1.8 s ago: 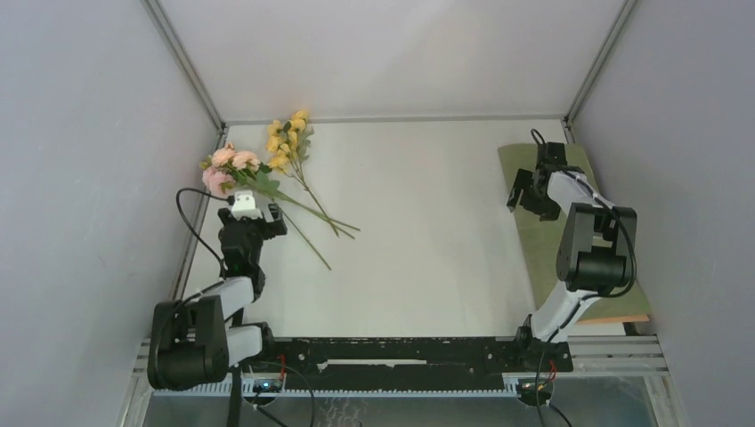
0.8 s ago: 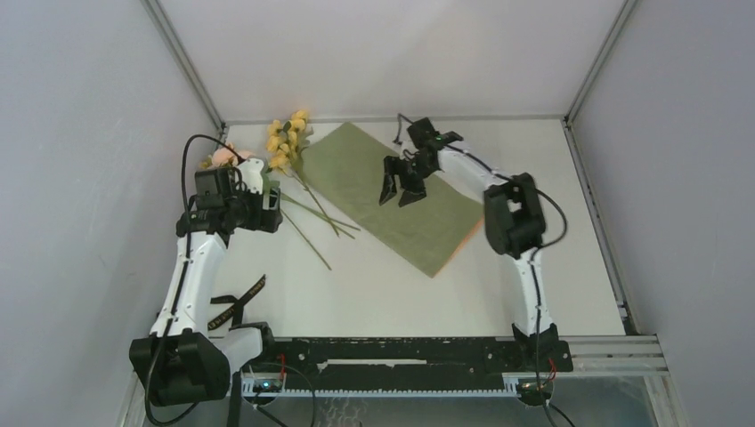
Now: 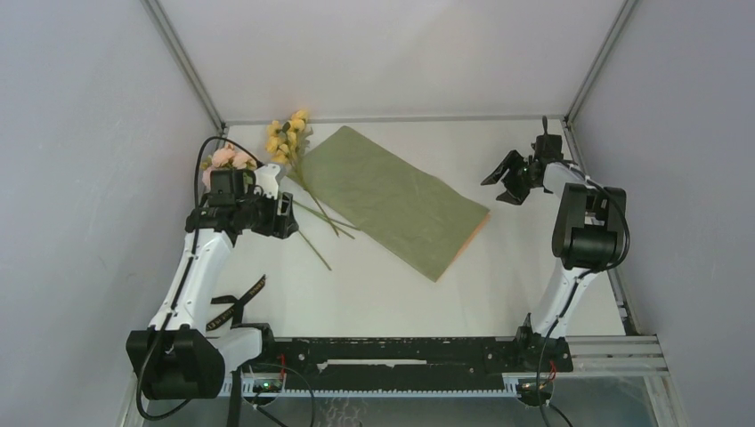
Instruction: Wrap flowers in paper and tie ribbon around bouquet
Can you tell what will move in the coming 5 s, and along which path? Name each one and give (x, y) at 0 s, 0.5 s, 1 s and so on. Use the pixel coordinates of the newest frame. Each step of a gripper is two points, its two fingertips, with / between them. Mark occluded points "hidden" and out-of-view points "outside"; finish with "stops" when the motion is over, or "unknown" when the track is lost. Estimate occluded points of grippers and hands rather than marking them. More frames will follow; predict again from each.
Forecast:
green and orange wrapping paper: (388, 202) (388, 202) (389, 204) (423, 214) (467, 227) (469, 232) (470, 234) (470, 232) (461, 225) (460, 226) (458, 219)
robot's left gripper: (278, 221)/(297, 227) (278, 223)/(298, 228) (278, 223)/(298, 229) (282, 224)/(300, 228) (279, 219)/(299, 221) (288, 222)/(307, 227) (382, 223)/(394, 233) (390, 266)/(399, 279) (390, 272)/(399, 288) (369, 214)/(384, 218) (335, 191)/(354, 192)
robot's right gripper: (484, 184)/(497, 197) (476, 200)/(483, 208) (472, 207)/(472, 207) (461, 171)/(461, 171) (366, 294)/(367, 292) (389, 246)/(414, 234) (511, 234)/(528, 244) (472, 187)/(488, 189) (443, 176)/(458, 176) (525, 214)/(543, 221) (512, 192)/(527, 196)

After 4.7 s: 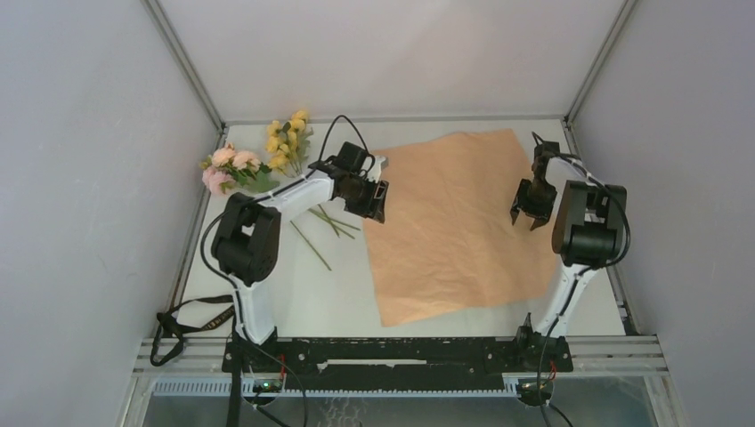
green and orange wrapping paper: (460, 226) (457, 212) (454, 201) stops
yellow flower stem: (298, 160) (298, 160) (305, 158) (344, 144) (382, 132) (404, 145) (439, 148) (462, 151) stops
peach flower stem: (262, 190) (262, 190) (262, 190) (262, 190) (262, 190) (262, 190) (262, 190) (263, 188) (276, 174) (289, 160) (352, 156)
robot's left gripper: (368, 215)/(383, 220) (303, 186)/(326, 180) (314, 196)/(322, 193) (311, 192)/(311, 192) (349, 200)/(349, 200) (350, 214)/(367, 225) (274, 209)/(295, 196) (285, 212)/(293, 207) (277, 193)/(277, 193) (310, 187)/(310, 187) (281, 199)/(299, 182)
robot's right gripper: (516, 221)/(532, 227) (502, 186)/(520, 189) (494, 174)/(516, 176) (453, 198)/(476, 197) (350, 179)/(366, 177) (379, 169)/(379, 169) (436, 141)/(464, 147) (421, 200)/(452, 197) (375, 205)/(404, 194) (305, 228)/(324, 219) (356, 212)/(356, 212)

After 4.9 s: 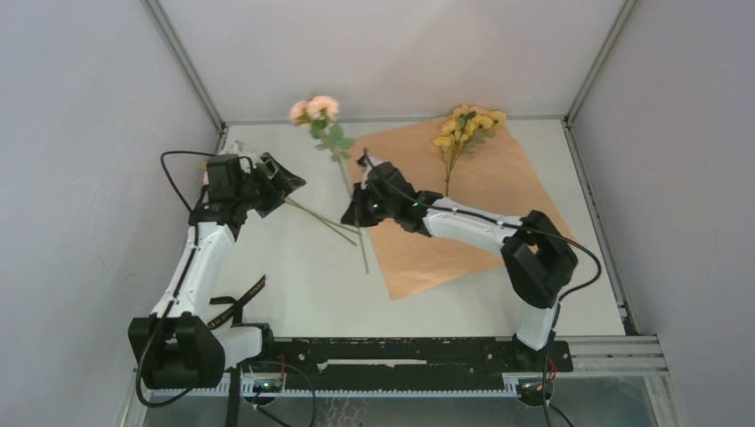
peach flower stem: (335, 157) (476, 146) stops
pink flower stem: (260, 190) (260, 190) (261, 188) (263, 190) (270, 198) (279, 185) (309, 163) (440, 133) (440, 151) stops
white flower stem: (269, 190) (269, 190) (269, 189) (273, 193) (281, 201) (285, 204) (287, 205) (287, 205) (287, 205) (292, 209) (301, 215)
robot's left gripper: (285, 199)/(303, 182) (278, 210)/(292, 195) (278, 201)/(283, 195) (277, 200)/(277, 200) (276, 206)/(276, 206) (291, 180)/(291, 180) (290, 197)/(306, 184) (283, 224)/(301, 211) (291, 215)/(302, 207) (303, 227)/(308, 226) (314, 240)/(314, 240)
robot's right gripper: (345, 218)/(345, 218) (451, 175)/(470, 178) (451, 192)/(472, 192) (445, 189)/(466, 188) (406, 208)/(427, 202) (305, 231)/(324, 220) (320, 226)/(320, 226) (429, 184)/(444, 186) (431, 200)/(452, 199) (421, 219)/(443, 216) (364, 256)/(388, 247)

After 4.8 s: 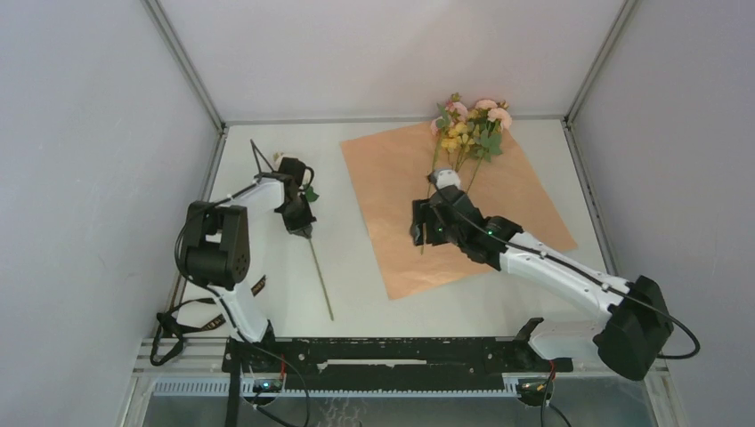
white flower stem: (303, 216) (297, 214) (306, 206) (377, 173) (419, 156) (417, 160) stops
robot's left gripper: (309, 235)/(309, 235) (319, 241)/(319, 241) (303, 228)/(323, 217) (280, 204)/(307, 198) (318, 218)/(344, 210) (364, 217)/(384, 205) (382, 211)/(382, 211) (357, 267)/(357, 267) (349, 242)/(355, 238) (310, 225)/(323, 209) (312, 225)/(324, 210)
robot's right gripper: (411, 232)/(433, 227) (313, 271)/(334, 264) (328, 256)/(328, 256) (421, 168)/(423, 168) (449, 191)/(478, 197) (485, 203)/(512, 214) (479, 199)/(502, 212) (442, 204)/(465, 211) (415, 212)/(441, 208) (365, 230)/(385, 215) (380, 224)/(393, 209)

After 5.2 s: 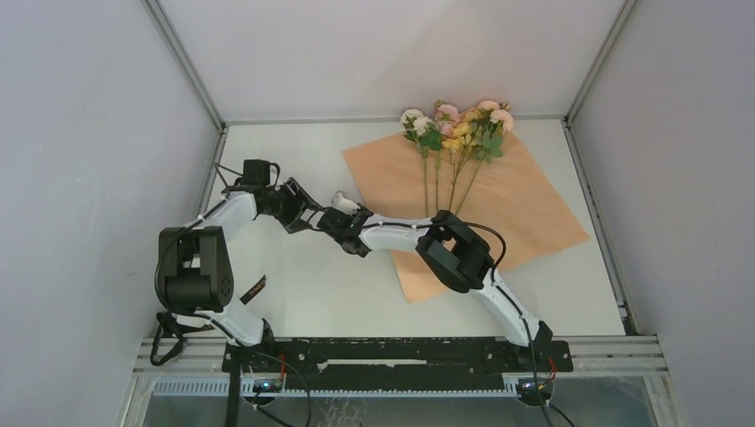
green and orange wrapping paper: (461, 204) (447, 228) (420, 263) stops
yellow flower stem: (459, 155) (444, 172) (415, 201) (415, 201) (414, 199) stops
peach flower stem: (484, 151) (469, 166) (440, 191) (440, 191) (436, 189) stops
pink flower stem: (442, 157) (427, 176) (398, 208) stops
white flower stem: (422, 163) (409, 181) (380, 213) stops
robot's left gripper: (313, 225)/(324, 210) (301, 223)/(311, 207) (297, 222)/(307, 208) (326, 229)/(340, 223) (330, 226)/(344, 217) (307, 207)/(322, 199) (277, 234)/(302, 219) (300, 241)/(317, 231) (333, 264)/(332, 290) (352, 271)/(342, 293) (344, 285)/(344, 285)
robot's right gripper: (389, 220)/(389, 220) (371, 251)/(371, 251) (340, 285)/(348, 268) (439, 233)/(455, 234) (436, 215)/(448, 219) (441, 212)/(454, 214) (384, 254)/(402, 246) (395, 307)/(412, 297) (417, 297)/(435, 296) (408, 304)/(425, 303) (401, 324)/(417, 317)

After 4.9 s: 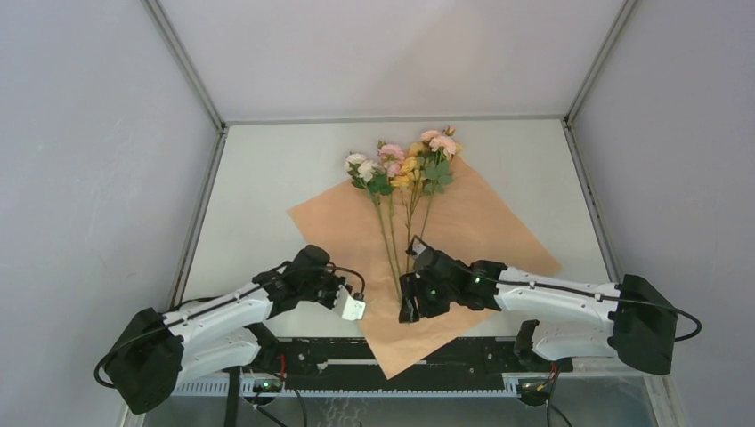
robot's left gripper: (344, 285)/(344, 285) (348, 282)/(348, 282) (349, 280)/(349, 280) (347, 281)/(347, 281) (347, 257)/(349, 281) (379, 288)/(369, 319) (385, 312)/(385, 312) (379, 327)/(379, 327) (374, 324)/(374, 324) (376, 306)/(376, 306) (375, 306)/(375, 306)
robot's right gripper: (401, 320)/(418, 315) (396, 353)/(403, 318) (402, 367)/(403, 332) (398, 335)/(398, 334) (403, 323)/(403, 323) (408, 320)/(408, 320) (409, 320)/(414, 314) (424, 323)/(424, 323) (425, 323)/(428, 323) (417, 312)/(427, 303) (416, 325)/(431, 315)

